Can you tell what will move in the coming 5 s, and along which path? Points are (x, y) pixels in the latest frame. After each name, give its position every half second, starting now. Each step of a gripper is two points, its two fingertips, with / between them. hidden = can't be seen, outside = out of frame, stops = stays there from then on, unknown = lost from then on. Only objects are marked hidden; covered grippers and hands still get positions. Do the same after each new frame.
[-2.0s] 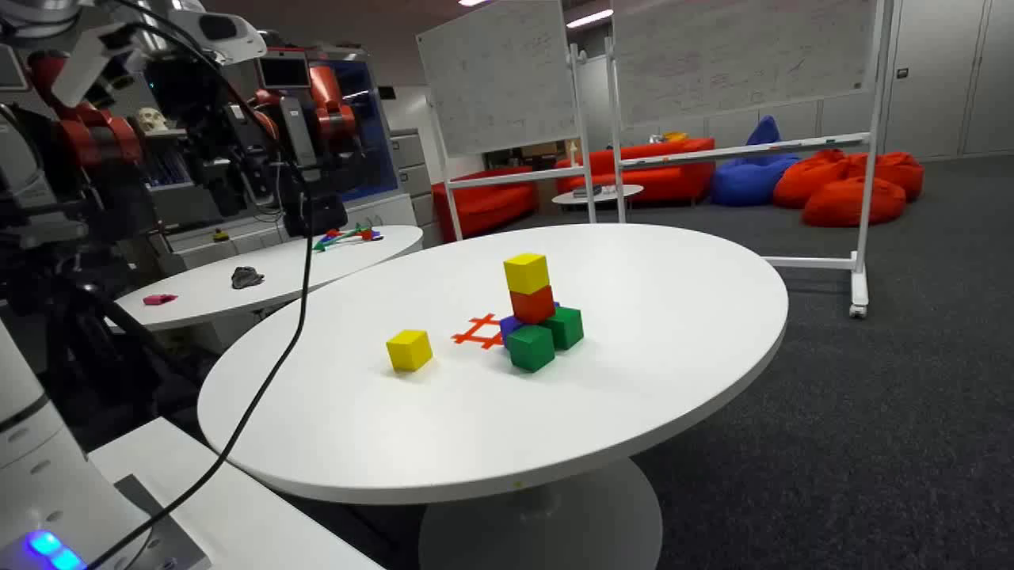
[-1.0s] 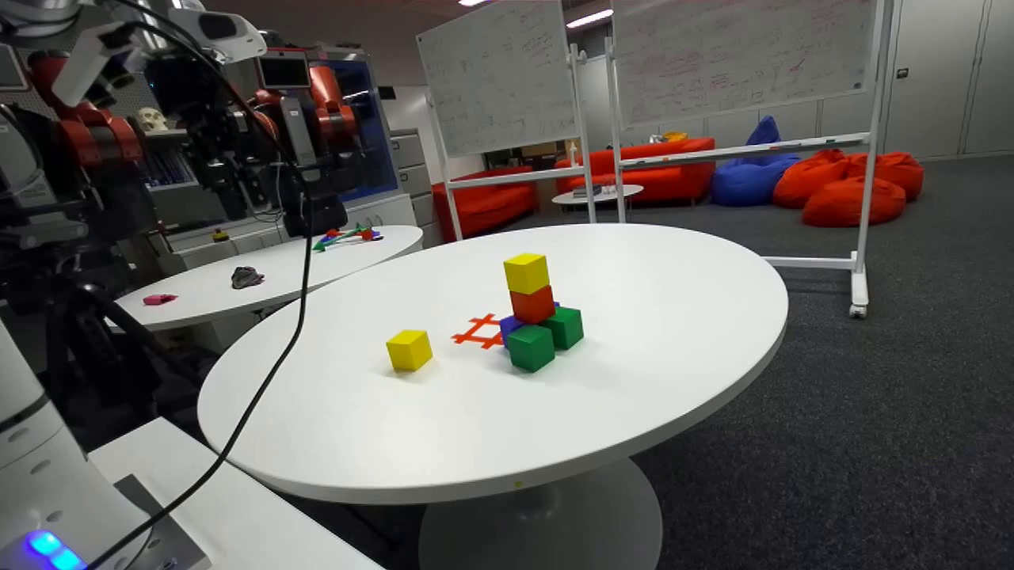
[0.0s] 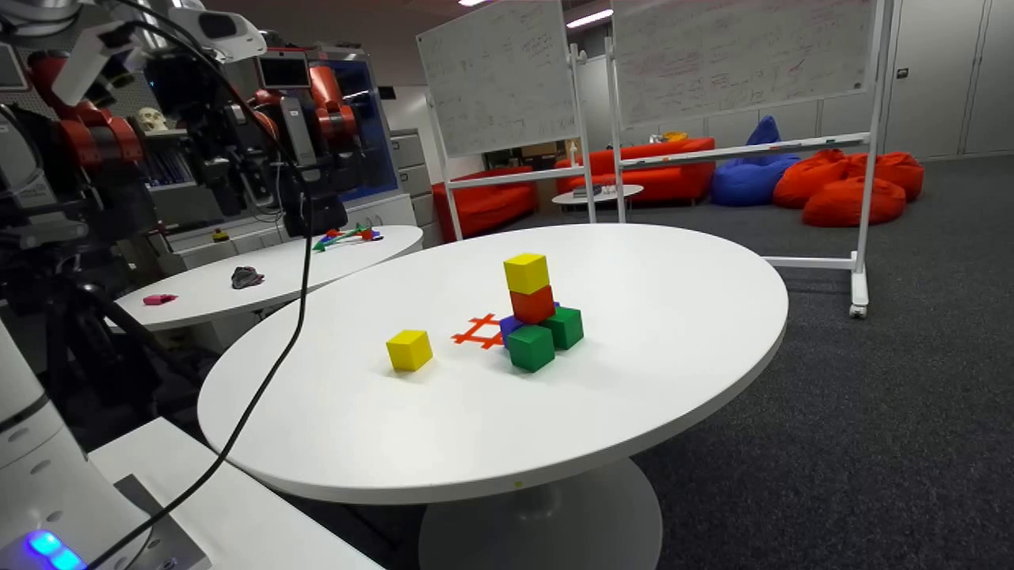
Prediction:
gripper: (268, 205)/(239, 216) (278, 196)/(252, 206) (293, 185)/(283, 191) (294, 185)/(285, 190) (321, 176)/(307, 182) (322, 94)/(304, 112) (324, 102)/(306, 119) (378, 152)/(357, 162) (442, 185)/(419, 190) (463, 201)/(441, 204) (466, 204)/(444, 207)

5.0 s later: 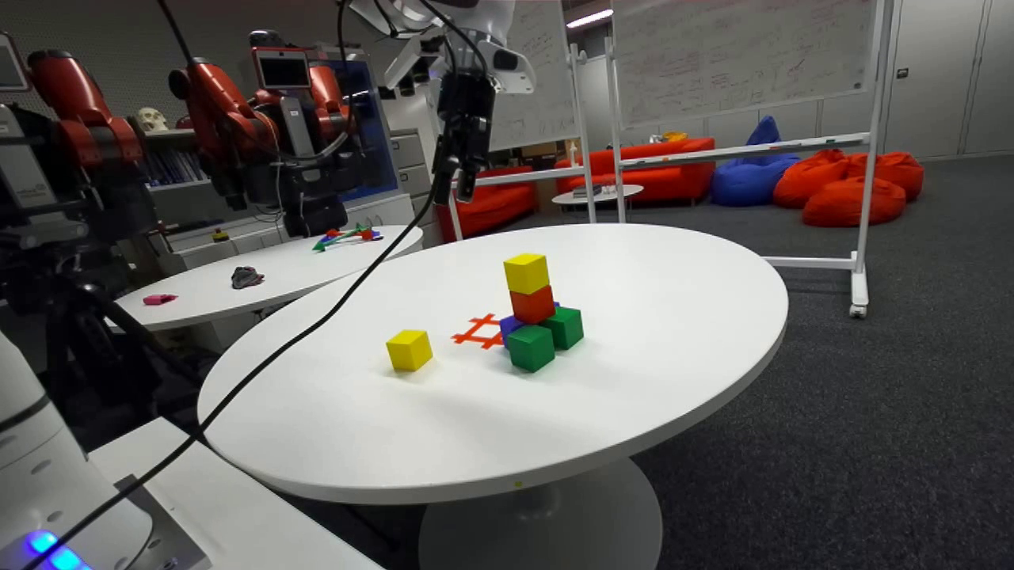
gripper: (466, 204)/(444, 207) (481, 206)/(456, 208) (536, 232)/(506, 233) (548, 237)/(516, 238) (547, 239)/(518, 238) (558, 244)/(532, 240) (559, 244)/(533, 241) (565, 243)/(536, 244) (560, 242)/(530, 244) (548, 241)/(518, 243) (548, 242)/(518, 244)

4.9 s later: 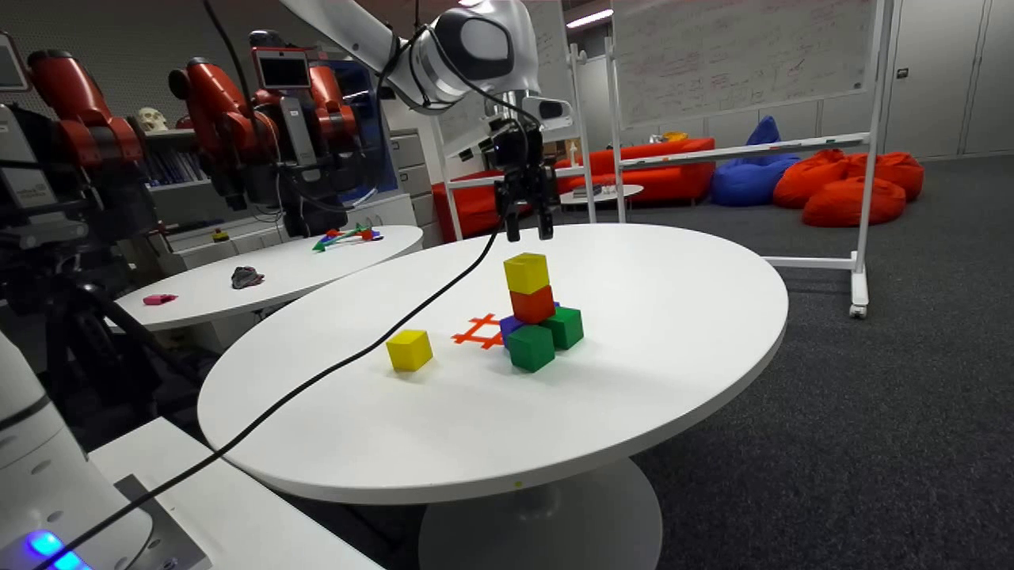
yellow cube: (528, 274) (528, 274) (528, 274) (524, 273) (521, 272) (516, 265) (499, 260) (484, 256) (474, 253) stops
gripper: (548, 241)/(517, 243) (549, 261)/(518, 261) (549, 275)/(518, 275) (546, 280)/(520, 279) (541, 284)/(524, 283) (536, 278)/(519, 279) (517, 266)/(500, 270) (504, 263)/(487, 268) (493, 260)/(474, 266) stops

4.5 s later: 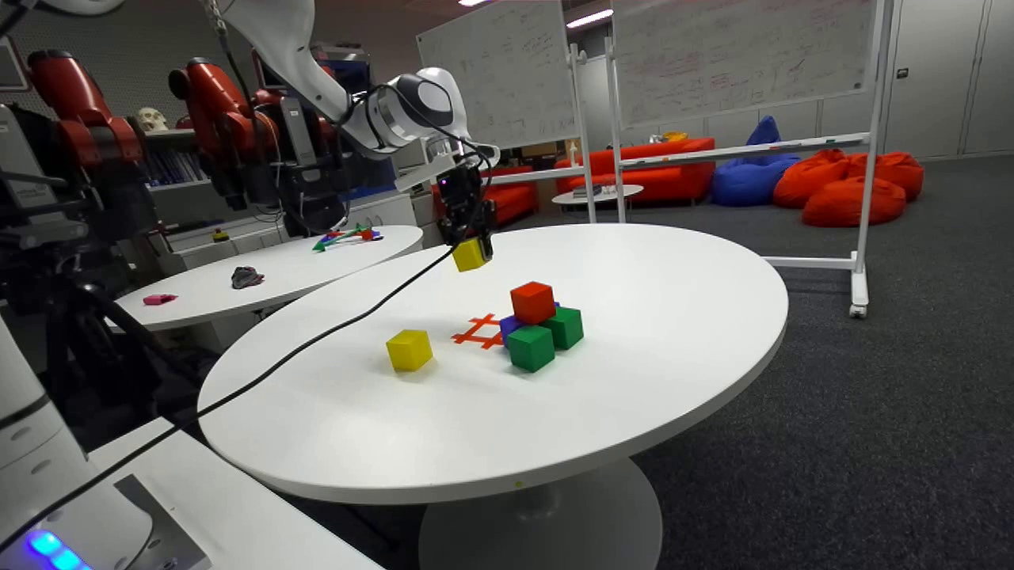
yellow cube: (469, 253) (467, 253) (466, 253) (464, 253) (456, 258) (434, 265) (422, 268) (423, 269) (426, 272) (431, 280) (434, 285)
gripper: (489, 260)/(469, 265) (485, 262)/(466, 267) (480, 263)/(463, 265) (482, 263)/(466, 265) (479, 265)/(462, 267) (447, 274)/(431, 275) (434, 274)/(420, 273) (435, 273)/(420, 272) (439, 281)/(425, 280) (444, 287)/(430, 286) (448, 289)/(433, 288)

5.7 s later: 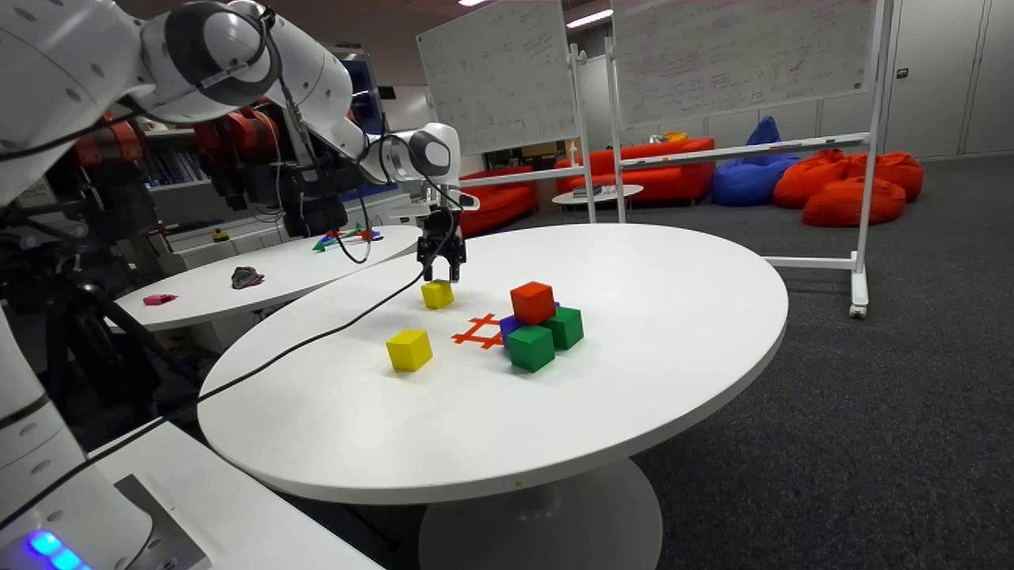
gripper: (455, 283)/(430, 281) (455, 283)/(431, 281) (455, 283)/(430, 282) (455, 284)/(430, 282) (455, 282)/(430, 280) (446, 266)/(421, 265) (433, 253)/(407, 254) (432, 258)/(407, 258) (433, 262)/(422, 262) (454, 262)/(440, 259) (472, 260)/(450, 253)

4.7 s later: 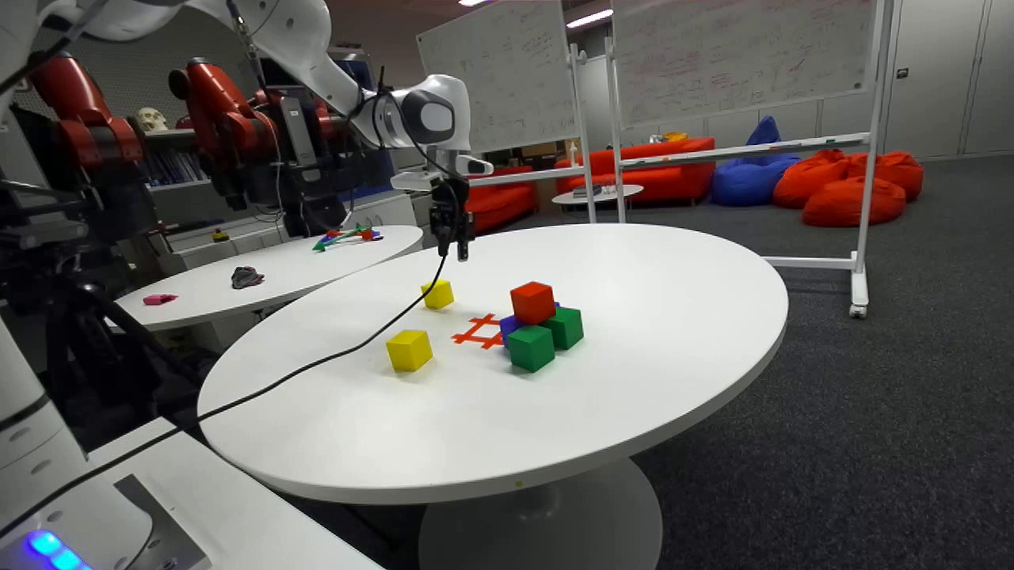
gripper: (464, 261)/(446, 257) (474, 261)/(452, 253) (477, 263)/(457, 255) (486, 264)/(468, 258) (524, 271)/(508, 265) (539, 285)/(526, 277) (540, 287)/(527, 278) (540, 286)/(527, 278) (562, 277)/(543, 281) stops

